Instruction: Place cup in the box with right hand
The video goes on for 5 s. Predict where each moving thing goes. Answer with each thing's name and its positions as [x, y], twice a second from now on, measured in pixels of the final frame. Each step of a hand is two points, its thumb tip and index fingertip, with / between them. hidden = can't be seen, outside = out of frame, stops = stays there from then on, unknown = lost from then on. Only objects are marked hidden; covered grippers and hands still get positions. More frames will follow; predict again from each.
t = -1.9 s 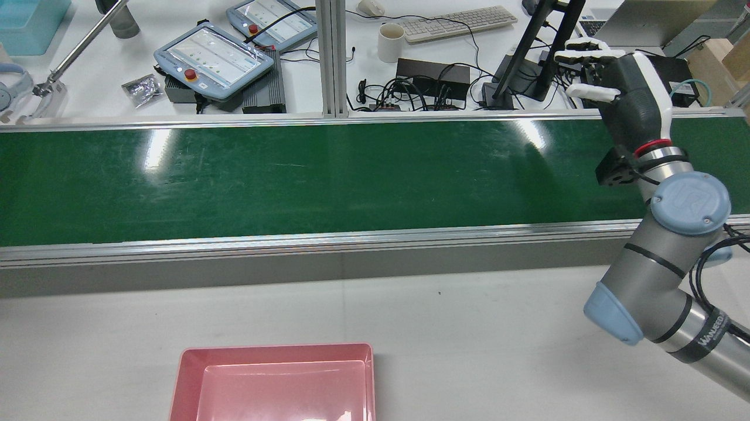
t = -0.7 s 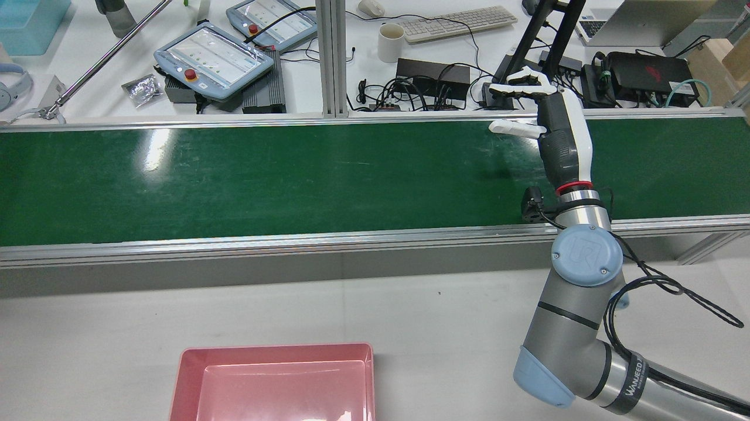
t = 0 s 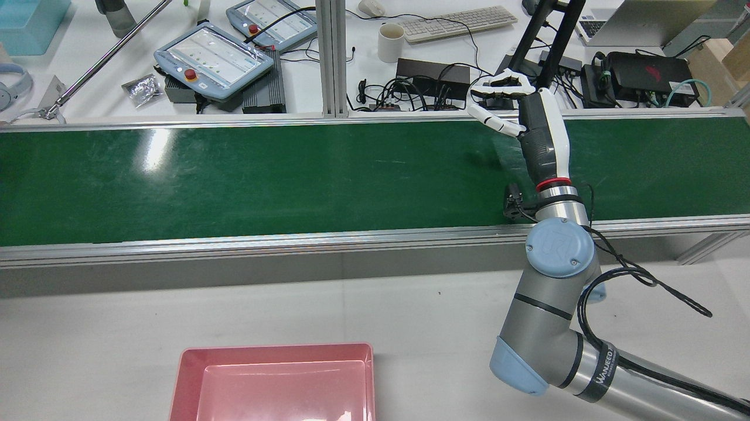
light blue plastic cup: hidden hidden hidden [36, 154] [68, 154] [101, 153] [134, 152] [165, 151] [197, 149] [228, 149] [258, 148]
white and black robot hand: [470, 106]/[471, 90] [466, 108]/[468, 87] [462, 110]/[465, 85] [458, 112]/[462, 82] [490, 100]/[477, 92] [530, 93]/[510, 91] [534, 102]/[533, 85] [553, 109]/[552, 84] [583, 122]/[584, 83] [603, 114]/[598, 85] [622, 106]/[613, 87]

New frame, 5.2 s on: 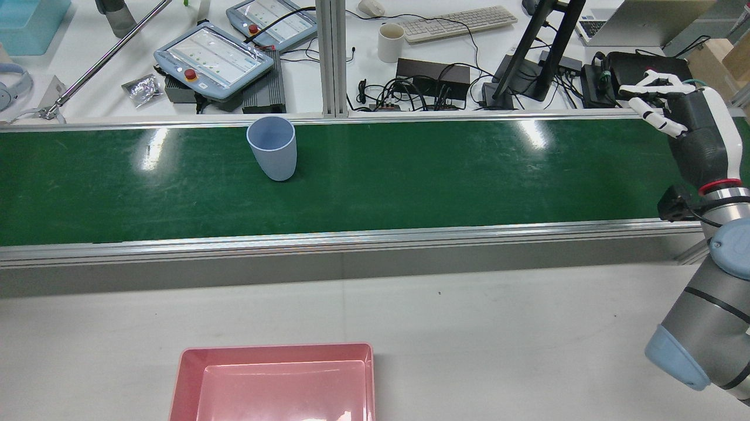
light blue plastic cup: [273, 147] [304, 146] [336, 145] [366, 145] [396, 144] [426, 143] [457, 142] [485, 141] [513, 140] [539, 140] [562, 138]
white and black robot hand: [632, 102]/[620, 88] [668, 101]/[621, 93] [676, 108]/[636, 92] [643, 119]/[616, 94] [607, 130]/[592, 97] [587, 135]/[574, 100] [571, 138]/[557, 104] [566, 147]/[554, 113] [567, 148]/[558, 117] [566, 146]/[560, 115] [570, 142]/[567, 110]

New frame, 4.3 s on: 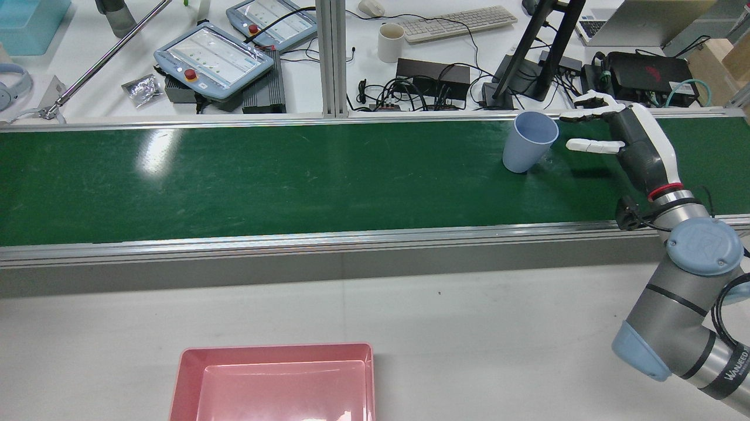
light blue plastic cup: [530, 140] [554, 140] [573, 135] [590, 120] [578, 107] [513, 149] [407, 245] [326, 328] hidden [274, 415] [273, 383]
white and black robot hand: [567, 144]/[559, 116] [565, 148]/[562, 114] [578, 133]/[576, 105] [591, 119]/[592, 87] [580, 112]/[580, 71] [519, 165]/[509, 108] [412, 272]/[396, 206] [329, 358]/[313, 292] [299, 361]/[288, 330] [359, 348]/[324, 297] [441, 230]/[426, 207]

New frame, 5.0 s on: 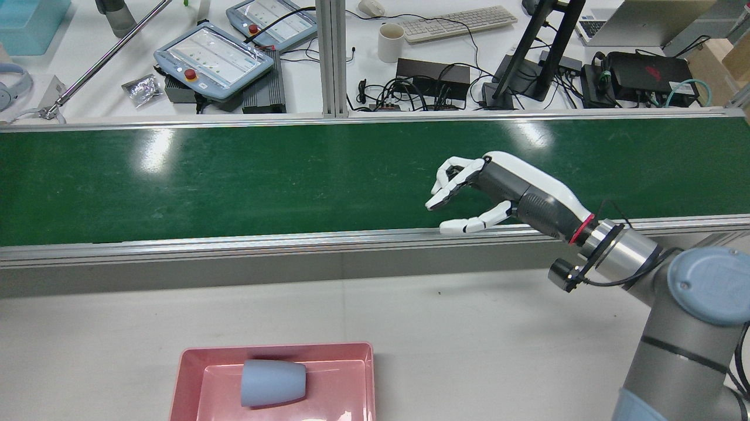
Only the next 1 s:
white and black robot hand: [442, 228]/[428, 206] [574, 144]/[563, 120] [681, 97]/[666, 71]

